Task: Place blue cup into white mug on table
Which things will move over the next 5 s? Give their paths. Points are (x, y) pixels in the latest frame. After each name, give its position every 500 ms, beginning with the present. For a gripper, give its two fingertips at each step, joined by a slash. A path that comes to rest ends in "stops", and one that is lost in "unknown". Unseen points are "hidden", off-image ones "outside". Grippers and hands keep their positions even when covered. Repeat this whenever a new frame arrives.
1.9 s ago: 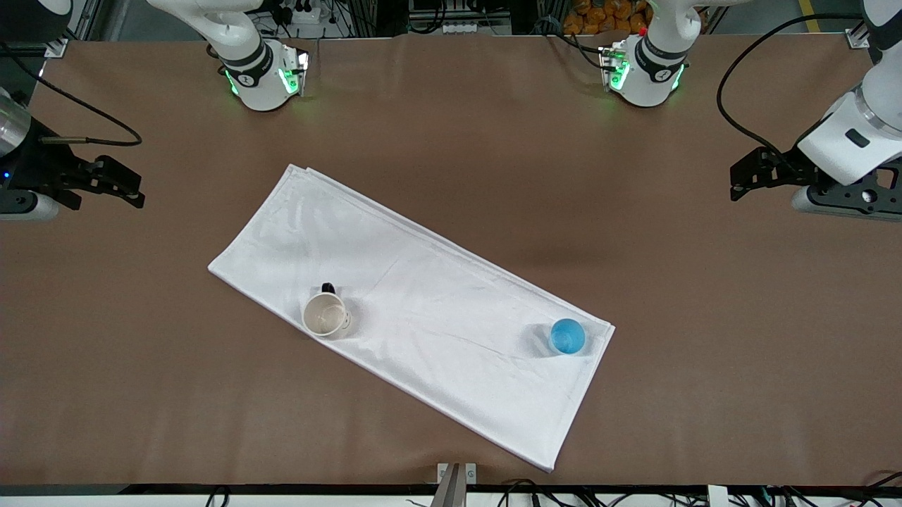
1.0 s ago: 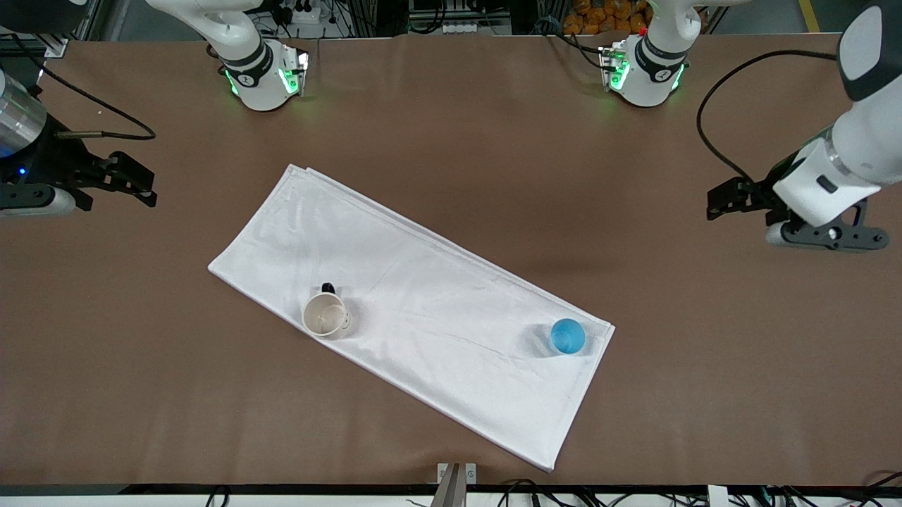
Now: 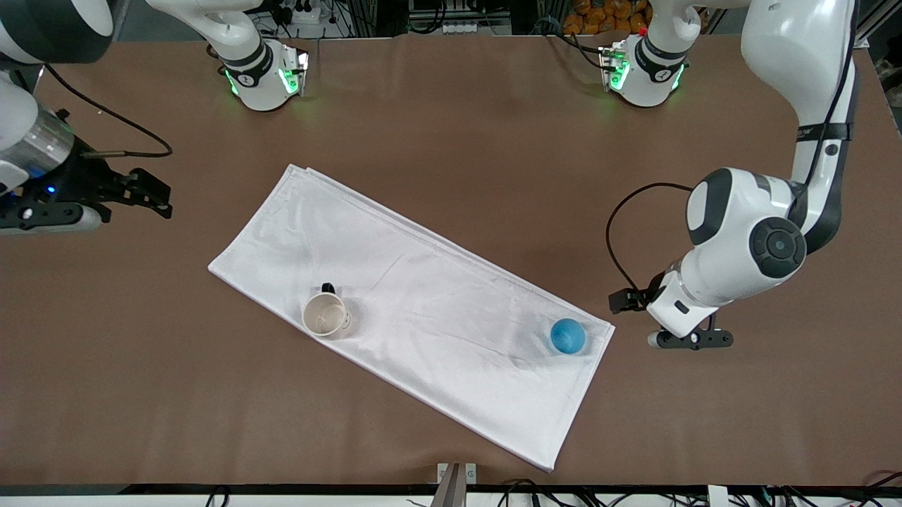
white mug with black handle: (327, 314) (327, 314) (327, 314) (327, 314) (327, 314) (330, 317) (342, 314) (428, 265) (488, 221) (501, 210) (503, 214)
blue cup: (567, 337) (567, 337) (567, 337) (567, 337) (567, 338) (584, 344) (606, 328) (633, 296) (640, 252) (644, 237) (640, 231)
robot's left gripper: (614, 310)/(657, 309) (590, 339)/(629, 335) (572, 344)/(609, 339) (563, 339)/(585, 334) (575, 339)/(577, 339) (593, 344)/(595, 344) (620, 329)/(621, 329) (649, 297)/(651, 297) (657, 253)/(659, 253) (661, 237)/(663, 237) (654, 233)/(656, 233)
robot's right gripper: (112, 217)/(168, 213) (186, 243)/(235, 236) (244, 271)/(286, 263) (292, 275)/(331, 271) (314, 285)/(346, 282) (331, 293)/(338, 292) (346, 290)/(354, 290) (429, 240)/(437, 240) (484, 197)/(492, 197) (496, 184)/(503, 184) (497, 191)/(509, 190)

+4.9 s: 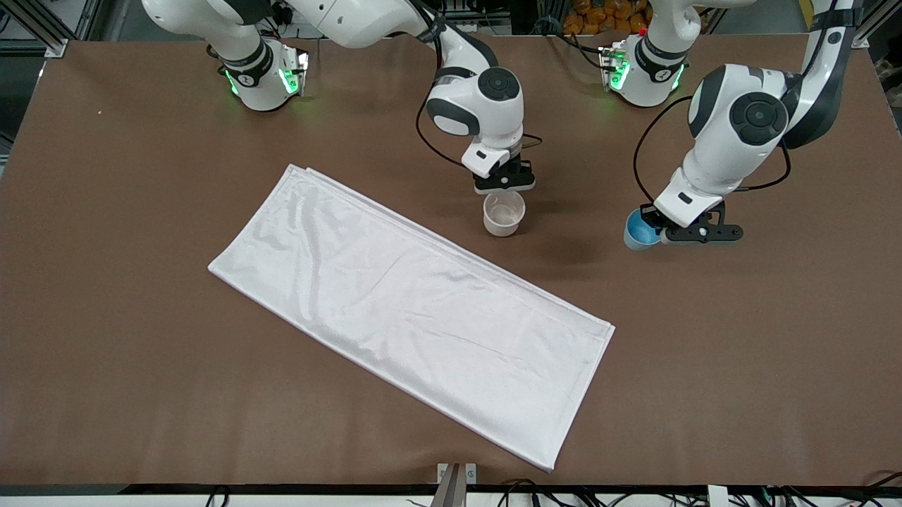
blue cup: (641, 231) (637, 232) (602, 222) (556, 212) (505, 213) stops
robot's left gripper: (658, 232)/(659, 232) (651, 234)/(653, 234) (638, 231)/(640, 231) (568, 208)/(570, 208) (522, 208)/(523, 207) (518, 210)/(520, 209) (513, 212)/(525, 209) (548, 252)/(589, 244) (604, 272)/(649, 266) (658, 258)/(706, 259) (686, 224)/(739, 225)
robot's right gripper: (498, 190)/(506, 189) (491, 185)/(524, 182) (461, 172)/(503, 172) (354, 178)/(406, 175) (259, 192)/(316, 185) (169, 185)/(232, 179) (119, 196)/(179, 192) (112, 201)/(170, 199) (108, 211)/(165, 207) (112, 206)/(168, 201) (120, 204)/(175, 198)

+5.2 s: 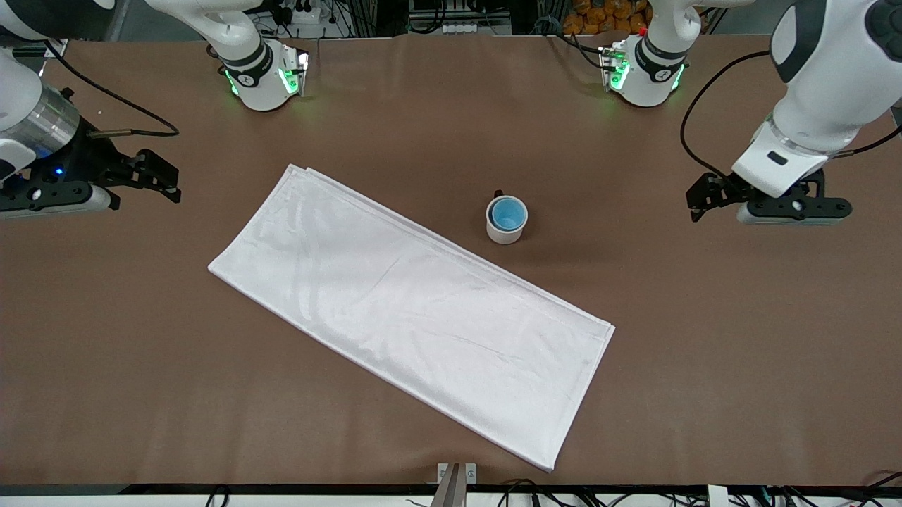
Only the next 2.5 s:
robot's left gripper: (695, 219)/(748, 219) (735, 187)/(794, 198) (725, 185)/(781, 197) (725, 193)/(781, 205) (738, 194)/(797, 206) (738, 195)/(797, 207)

